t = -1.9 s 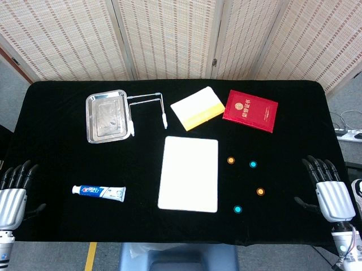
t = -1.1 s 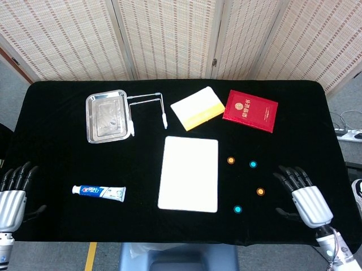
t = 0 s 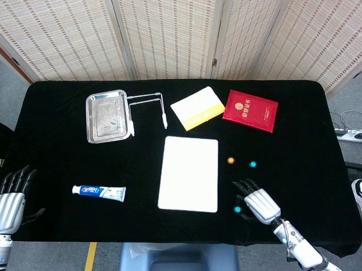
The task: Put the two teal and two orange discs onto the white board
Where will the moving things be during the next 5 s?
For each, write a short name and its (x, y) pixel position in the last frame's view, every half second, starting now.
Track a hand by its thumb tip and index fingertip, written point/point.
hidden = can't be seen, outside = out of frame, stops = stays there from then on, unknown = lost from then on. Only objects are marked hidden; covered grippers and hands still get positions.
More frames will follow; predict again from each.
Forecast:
teal disc: (238, 209) (238, 209) (237, 208) (227, 203) (208, 198) (187, 197) (184, 197) stops
right robot hand: (240, 215)/(237, 202) (239, 215)/(236, 203) (238, 213)/(235, 203) (227, 208)/(224, 197) (209, 203)/(206, 193) (191, 199)/(183, 185) (215, 183)/(206, 165) (250, 170)/(248, 157) (255, 170)/(254, 159) (252, 169)/(252, 159) (253, 168)/(253, 158)

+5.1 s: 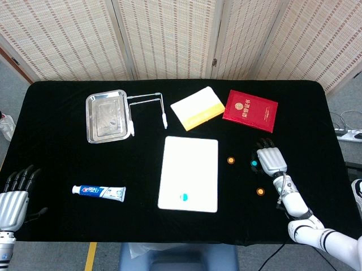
teal disc: (254, 163) (221, 176) (197, 196) (197, 198) stops
orange disc: (260, 191) hidden (260, 191) (260, 191) (260, 191) (260, 191) (260, 191) (260, 191) (257, 191) (247, 185) (204, 174)
right robot hand: (253, 168)/(253, 158) (220, 181)/(218, 171) (198, 202)/(193, 192) (198, 203)/(193, 194) (209, 195)/(201, 181) (244, 196)/(241, 184) (261, 197)/(260, 186) (262, 197)/(261, 186) (259, 196)/(258, 186) (248, 190)/(247, 180) (206, 180)/(204, 170)

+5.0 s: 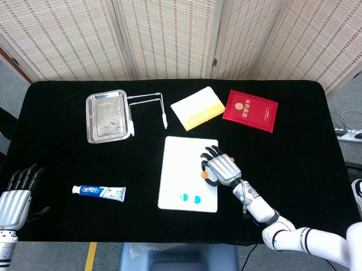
orange disc: (204, 174) (185, 175) stops
orange disc: (231, 160) (231, 160) (231, 160) (231, 160) (231, 160) (231, 160) (231, 160) (222, 164) (204, 173) (196, 176) (196, 176)
right robot hand: (206, 180)/(204, 170) (187, 180)/(184, 171) (198, 174)/(191, 157) (230, 166)/(227, 153) (233, 166)/(232, 155) (233, 165)/(231, 155) (233, 165)/(231, 156) (224, 169)/(221, 160) (207, 176)/(203, 168) (205, 176)/(200, 165) (218, 168)/(211, 150)

